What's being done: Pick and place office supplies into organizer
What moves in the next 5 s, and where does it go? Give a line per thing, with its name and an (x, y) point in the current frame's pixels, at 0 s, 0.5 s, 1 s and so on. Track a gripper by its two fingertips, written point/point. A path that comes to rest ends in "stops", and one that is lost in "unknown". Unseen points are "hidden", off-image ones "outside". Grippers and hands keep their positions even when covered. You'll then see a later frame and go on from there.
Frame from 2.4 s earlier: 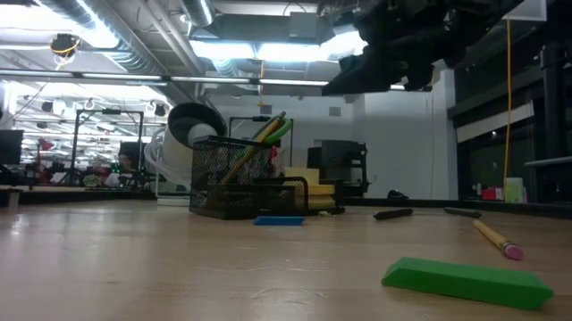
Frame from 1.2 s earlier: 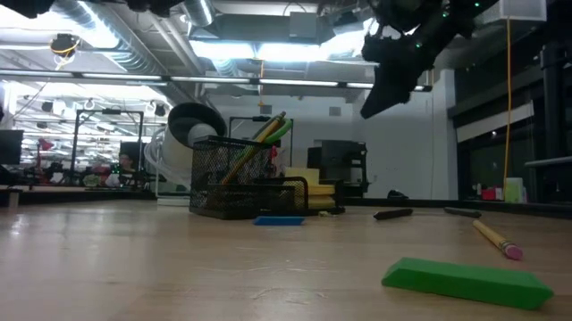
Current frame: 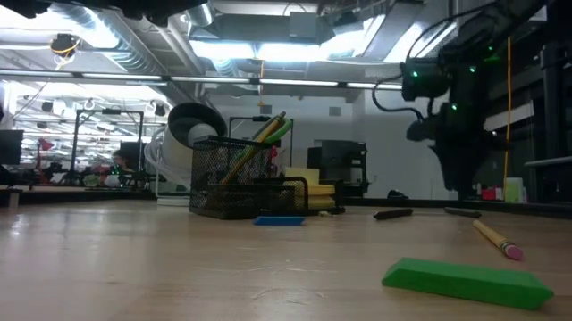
dark gray pen: (462, 212) (463, 212) (460, 212) (455, 212) (455, 212) (458, 212) (441, 202) (401, 169) (352, 115) (330, 85) hidden
robot's left gripper: outside outside outside outside outside outside outside outside outside (208, 1)/(208, 1) outside
robot's right gripper: (448, 189)/(456, 190) (454, 204)/(464, 204) (448, 207)/(459, 208) (439, 204)/(449, 206) (448, 218)/(458, 219) (454, 219)/(457, 219) (433, 206)/(435, 206) (396, 175)/(398, 176) (344, 106)/(345, 107) (310, 51)/(310, 53) outside

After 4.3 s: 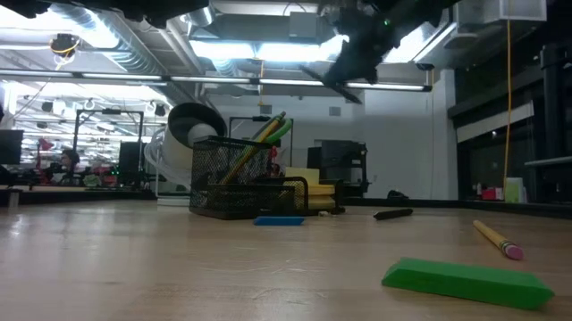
dark gray pen: (330, 85) hidden hidden hidden hidden hidden hidden hidden hidden (278, 16) (249, 51)
robot's left gripper: (208, 0)/(208, 0) outside outside outside outside outside outside outside outside outside (259, 12)/(259, 10)
robot's right gripper: (324, 81)/(325, 82) (302, 2)/(301, 5) outside outside outside outside outside outside outside (313, 61)/(309, 66) (315, 88)/(315, 88)

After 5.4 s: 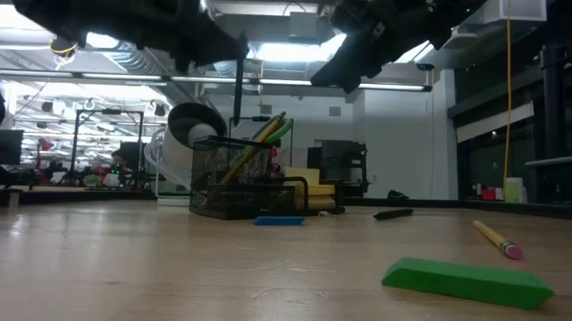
dark gray pen: (240, 78) (241, 113) (245, 134) (240, 159) (239, 164) stops
black pen: (393, 214) (393, 214) (393, 214) (393, 214) (393, 214) (393, 214) (393, 214) (393, 214) (397, 214) (408, 215) (405, 206)
robot's left gripper: (247, 51)/(248, 50) (250, 87)/(251, 86) (255, 111)/(257, 110) (254, 116)/(259, 112) (257, 95)/(263, 90) (247, 45)/(251, 38) stops
robot's right gripper: (313, 82)/(312, 82) (313, 83)/(313, 83) (313, 83)/(313, 84) (313, 83)/(313, 84) (314, 85)/(314, 85) (350, 119)/(349, 120) (377, 178)/(371, 177) (397, 221)/(382, 217) (403, 229)/(387, 224) (398, 228)/(394, 227) (391, 224)/(389, 223)

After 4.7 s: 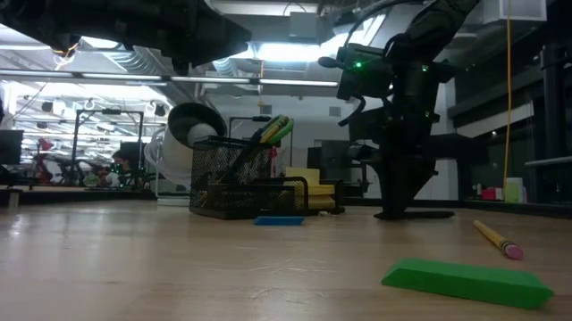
black pen: (414, 215) (398, 200) (382, 162) (364, 109) (346, 56) (336, 27) (337, 21) (331, 16) (323, 11) (323, 11) (315, 11)
robot's left gripper: (247, 46)/(250, 37) (247, 44)/(250, 37) (241, 25)/(243, 18) (227, 21)/(228, 14) (225, 16)/(225, 8) (229, 6)/outside (261, 1)/outside outside outside outside outside
robot's right gripper: (396, 228)/(393, 227) (380, 212)/(377, 211) (353, 157)/(351, 157) (330, 50)/(329, 51) (325, 13)/(324, 15) outside outside outside outside outside outside

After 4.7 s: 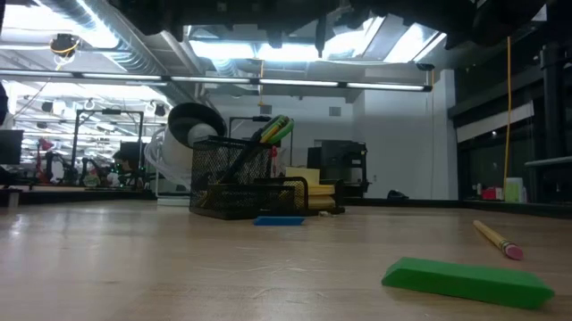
black pen: (323, 12) (311, 11) (299, 10) (275, 26) (243, 60) (228, 91) (234, 116) (237, 144) (240, 164) stops
robot's left gripper: (337, 0)/outside outside outside (285, 12)/(286, 10) (251, 53)/(251, 52) (242, 90)/(242, 89) (249, 118)/(250, 118) (250, 129)/(253, 127) (249, 103)/(254, 99) (235, 66)/(237, 60) (230, 65)/(232, 59)
robot's right gripper: outside outside outside (322, 3)/(316, 14) (330, 46)/(329, 47) (330, 49)/(330, 50) (331, 50)/(330, 51) (331, 51)/(330, 51) (330, 61)/(329, 61) (348, 99)/(348, 99) (349, 168)/(349, 168)

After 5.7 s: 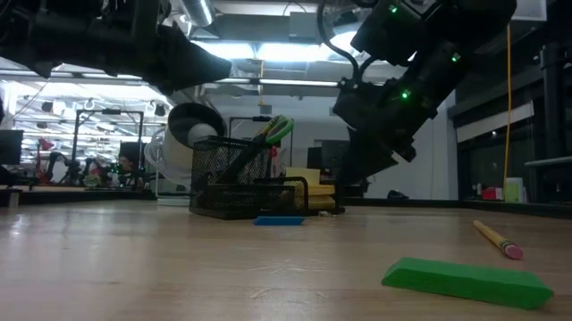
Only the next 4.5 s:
robot's right gripper: (338, 185)/(341, 185) (328, 180)/(338, 183) (319, 202)/(326, 201) (321, 202)/(329, 200) (321, 202)/(329, 200) (322, 204)/(330, 202) (322, 206)/(331, 205) (315, 203)/(324, 203) (318, 206)/(326, 205) (321, 209)/(329, 208)

